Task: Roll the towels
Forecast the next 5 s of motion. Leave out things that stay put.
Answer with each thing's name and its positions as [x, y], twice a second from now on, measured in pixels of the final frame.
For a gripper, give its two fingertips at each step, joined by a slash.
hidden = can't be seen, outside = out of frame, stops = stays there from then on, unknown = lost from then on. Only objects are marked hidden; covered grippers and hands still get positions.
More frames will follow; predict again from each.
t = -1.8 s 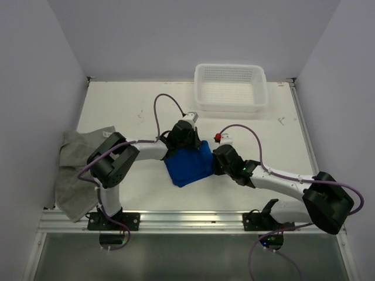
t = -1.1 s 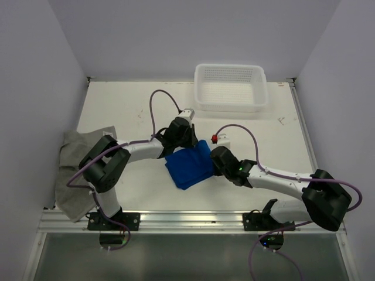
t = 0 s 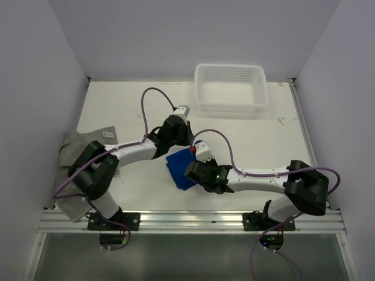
blue towel: [190, 165] [187, 164] [186, 165] [187, 166] [187, 166] [187, 166] [187, 166] [186, 167] [185, 167] [183, 169] [181, 172]
robot's left gripper: [192, 137]/[194, 137] [191, 138]/[193, 138] [200, 141]/[201, 142] [199, 155]/[200, 155] [199, 154]/[200, 154] [199, 154]/[199, 154] [198, 155]/[199, 155] [199, 153]/[199, 154] [198, 141]/[199, 141] [194, 150]/[195, 150] [192, 155]/[192, 155]
robot's right gripper: [210, 167]/[211, 166] [204, 170]/[205, 169] [201, 171]/[203, 170] [202, 171]/[203, 170] [197, 168]/[206, 164] [200, 167]/[212, 167] [200, 171]/[210, 172] [203, 171]/[206, 171] [203, 172]/[205, 171] [198, 173]/[200, 172] [197, 175]/[199, 173]

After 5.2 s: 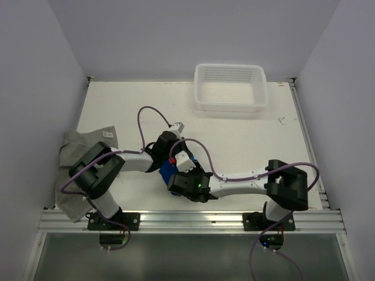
blue towel: [180, 173] [180, 173] [180, 173] [180, 174] [182, 175] [183, 177] [182, 178] [182, 179] [183, 179] [183, 179] [187, 180]
robot's left gripper: [192, 155]/[192, 155] [192, 155]/[192, 155] [191, 155]/[192, 155] [192, 154]/[192, 154] [194, 142]/[195, 142] [190, 154]/[190, 154] [185, 161]/[186, 161] [182, 161]/[183, 161] [182, 161]/[183, 161] [180, 159]/[181, 159] [169, 147]/[170, 147]
robot's right gripper: [191, 177]/[200, 171] [197, 167]/[210, 166] [194, 173]/[199, 174] [200, 172]/[201, 172] [202, 175]/[204, 174] [196, 178]/[198, 177] [193, 180]/[196, 178] [194, 170]/[206, 167] [195, 179]/[203, 180] [199, 177]/[200, 177] [204, 179]/[205, 179]

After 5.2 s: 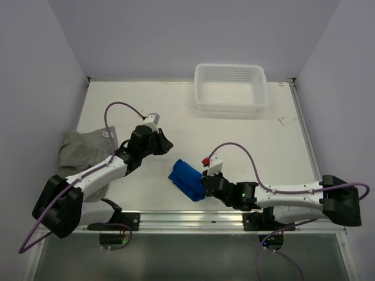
blue towel: [188, 180] [187, 182] [186, 183] [186, 183] [186, 184] [185, 185] [184, 185] [182, 186] [182, 187] [181, 188] [183, 182]
robot's left gripper: [171, 144]/[172, 144] [183, 155]/[184, 155] [179, 174]/[180, 175] [177, 176]/[178, 176] [176, 177]/[176, 178] [174, 179]/[175, 179] [173, 180]/[174, 180] [171, 182]/[172, 182] [171, 183]/[172, 183] [169, 184]/[169, 184] [164, 160]/[166, 160]
robot's right gripper: [202, 181]/[202, 181] [198, 184]/[198, 184] [196, 185]/[197, 185] [189, 181]/[201, 175] [191, 185]/[203, 183] [188, 189]/[199, 187] [177, 179]/[193, 175] [174, 187]/[188, 182] [172, 192]/[185, 187] [175, 195]/[184, 189] [178, 192]/[184, 188]

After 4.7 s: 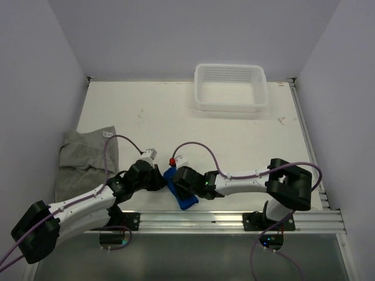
blue towel: [180, 188] [185, 177] [199, 89] [214, 89] [229, 91] [242, 93] stops
robot's left gripper: [166, 182]/[167, 182] [163, 141]/[164, 141] [150, 119]/[153, 119] [146, 126]/[155, 127] [147, 127]/[157, 129] [147, 128]/[157, 129] [147, 127]/[157, 129] [146, 126]/[156, 128] [140, 123]/[152, 124] [109, 123]/[133, 119] [84, 133]/[107, 120]
robot's right gripper: [177, 193]/[183, 189] [181, 181]/[187, 178] [193, 92]/[200, 93] [225, 80]/[231, 83] [238, 94]/[243, 97] [234, 96]/[244, 101] [232, 95]/[246, 102] [235, 86]/[251, 94] [235, 81]/[252, 89] [159, 128]/[175, 124] [127, 181]/[139, 175]

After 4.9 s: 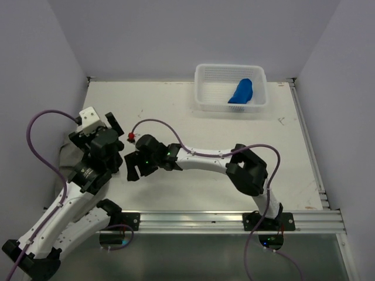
grey towel: [86, 169] [86, 169] [86, 169] [86, 169] [127, 172] [180, 173] [199, 173] [203, 173] stops
robot's left gripper: [84, 132]/[107, 120] [82, 133]/[105, 120] [85, 132]/[108, 120] [87, 131]/[110, 120] [92, 130]/[115, 120] [106, 127]/[130, 121] [133, 128]/[152, 127] [163, 156]/[174, 159] [182, 141]/[195, 147] [215, 144]/[225, 159] [223, 140]/[231, 155]
robot's right gripper: [128, 179]/[140, 172] [111, 187]/[123, 181] [103, 186]/[111, 182] [111, 184]/[111, 184] [161, 162]/[161, 162] [218, 167]/[218, 167] [234, 159]/[245, 161] [231, 161]/[239, 162] [232, 181]/[234, 182] [233, 181]/[235, 182] [232, 184]/[235, 185]

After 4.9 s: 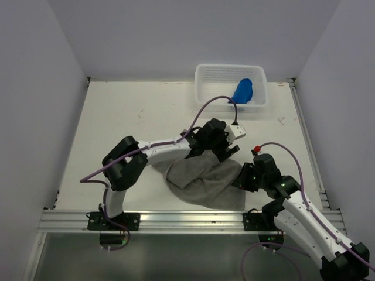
grey towel: [203, 173] [203, 173] [199, 170] [185, 166] [184, 160] [184, 161] [184, 161] [183, 160] [179, 157] [188, 122] [188, 121]
robot's left gripper: [223, 139]/[231, 155] [221, 147]/[221, 147] [188, 113]/[189, 113] [121, 125]/[121, 125] [120, 130]/[120, 130] [129, 135]/[129, 135] [128, 134]/[128, 134] [127, 133]/[127, 133] [128, 130]/[128, 130] [113, 91]/[113, 91] [105, 95]/[105, 95]
robot's right gripper: [232, 184]/[235, 185] [232, 185]/[235, 186] [231, 186]/[234, 186] [222, 169]/[227, 171] [227, 139]/[233, 141] [239, 161]/[249, 165] [237, 172]/[246, 175] [238, 169]/[239, 169] [241, 153]/[242, 153] [278, 106]/[279, 107] [280, 102]/[281, 102]

